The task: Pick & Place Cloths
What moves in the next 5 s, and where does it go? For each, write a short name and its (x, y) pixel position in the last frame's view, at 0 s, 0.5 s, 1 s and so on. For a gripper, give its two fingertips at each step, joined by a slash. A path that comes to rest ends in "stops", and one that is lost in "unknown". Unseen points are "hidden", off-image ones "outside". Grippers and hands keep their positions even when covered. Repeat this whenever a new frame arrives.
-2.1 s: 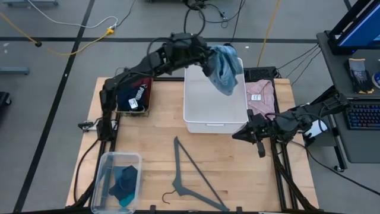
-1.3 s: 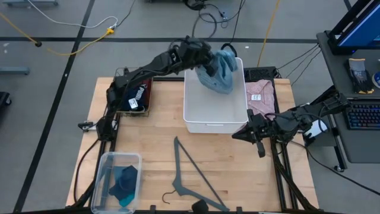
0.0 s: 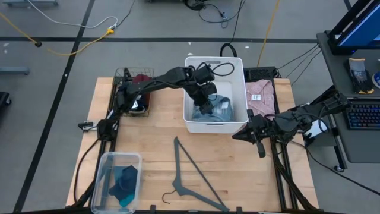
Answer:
robot's left gripper: (209, 111)/(211, 113) (202, 96)/(204, 99) (187, 75)/(187, 76) (181, 72)/(181, 72) (183, 72)/(183, 72) (193, 84)/(193, 84) (174, 87)/(174, 87) (160, 84)/(160, 84) (158, 82)/(158, 82) stops
robot's right gripper: (233, 137)/(233, 137) (232, 135)/(232, 135) (243, 113)/(243, 113) (255, 97)/(255, 97) (256, 96)/(256, 96) (257, 96)/(257, 96) (258, 92)/(258, 92) (263, 83)/(263, 83) (265, 92)/(265, 92) (271, 96)/(272, 96) (266, 98)/(275, 99)

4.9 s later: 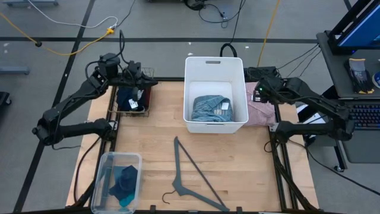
folded pink shirt: (259, 103) (259, 103) (259, 103) (259, 103) (259, 103) (259, 103) (259, 103) (256, 98) (257, 85) (265, 59) (255, 40)
robot's right gripper: (267, 98)/(273, 98) (265, 102)/(278, 104) (264, 103)/(276, 107) (260, 109)/(270, 114) (255, 114)/(264, 119) (257, 116)/(262, 119) (258, 117)/(259, 117) (253, 105)/(254, 106) (256, 88)/(257, 89) (270, 63)/(271, 63) (261, 43)/(262, 43)

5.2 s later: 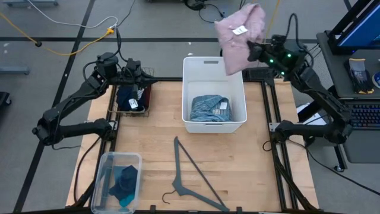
folded pink shirt: (240, 38) (223, 51) (216, 62) (213, 72) (210, 83) (207, 94) (210, 97) (211, 98) stops
robot's left gripper: (158, 80)/(158, 80) (158, 80)/(158, 81) (159, 84)/(159, 85) (153, 92)/(153, 92) (152, 97)/(152, 98) (153, 106)/(153, 107) (154, 117)/(153, 118) (147, 129)/(147, 130) (143, 130)/(143, 131) (140, 130)/(140, 130) (134, 127)/(134, 127)
robot's right gripper: (248, 42)/(249, 42) (228, 53)/(229, 53) (224, 62)/(225, 62) (219, 74)/(220, 74) (211, 84)/(212, 84) (208, 92)/(211, 92) (209, 100)/(213, 99) (211, 103)/(216, 103) (219, 97)/(222, 97) (226, 99)/(226, 99) (231, 109)/(231, 109)

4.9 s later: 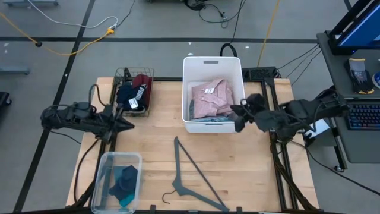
robot's left gripper: (135, 127)/(135, 128) (135, 128)/(135, 129) (138, 128)/(138, 129) (138, 120)/(138, 120) (144, 121)/(144, 122) (148, 124)/(148, 125) stops
robot's right gripper: (231, 106)/(231, 106) (234, 121)/(234, 121) (241, 121)/(241, 121) (247, 122)/(247, 122) (243, 130)/(243, 130) (240, 138)/(240, 138) stops

